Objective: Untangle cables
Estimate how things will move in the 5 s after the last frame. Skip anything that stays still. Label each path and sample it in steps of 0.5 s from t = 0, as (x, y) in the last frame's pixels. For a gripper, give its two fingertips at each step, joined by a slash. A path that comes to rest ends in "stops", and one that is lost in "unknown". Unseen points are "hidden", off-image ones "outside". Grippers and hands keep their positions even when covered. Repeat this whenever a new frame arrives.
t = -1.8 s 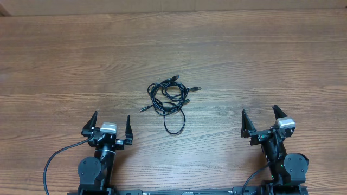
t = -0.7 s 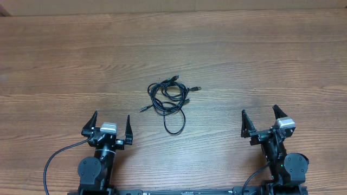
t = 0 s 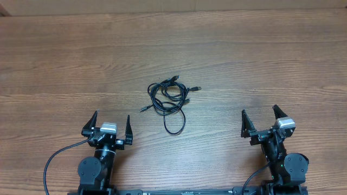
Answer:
robot's left gripper: (98, 113)/(128, 116) (98, 113)/(128, 116) (98, 113)/(128, 116) (98, 113)/(128, 116) (98, 113)/(128, 116) (98, 113)/(128, 116) (99, 113)/(128, 116) (100, 116)/(129, 119) (104, 112)/(131, 115) (109, 107)/(135, 110) (111, 108)/(137, 112)

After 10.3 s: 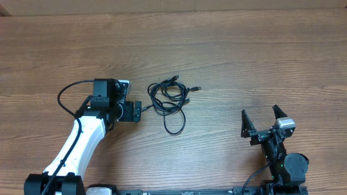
robot's left gripper: (116, 107)/(140, 109) (116, 107)/(140, 109) (116, 107)/(140, 109) (116, 107)/(140, 109) (116, 107)/(140, 109) (116, 108)/(140, 110) (114, 110)/(139, 111) (130, 107)/(152, 113) stops

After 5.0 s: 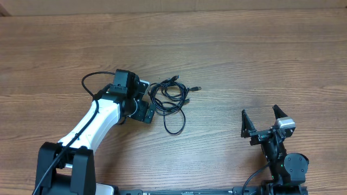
robot's left gripper: (131, 107)/(153, 114) (131, 107)/(153, 114) (131, 107)/(153, 114) (131, 107)/(153, 114) (131, 107)/(153, 114) (131, 107)/(153, 114) (131, 107)/(153, 114) (131, 103)/(154, 110) (132, 102)/(154, 109) (133, 104)/(155, 111) (131, 98)/(154, 104)

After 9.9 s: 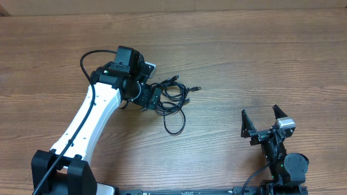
robot's left gripper: (135, 92)/(159, 100) (136, 92)/(159, 100) (136, 91)/(159, 99) (136, 91)/(159, 99) (138, 96)/(161, 102) (142, 95)/(165, 99) (140, 93)/(163, 95) (137, 91)/(161, 94) (139, 94)/(160, 96) (149, 95)/(150, 95) (150, 97)/(150, 97)

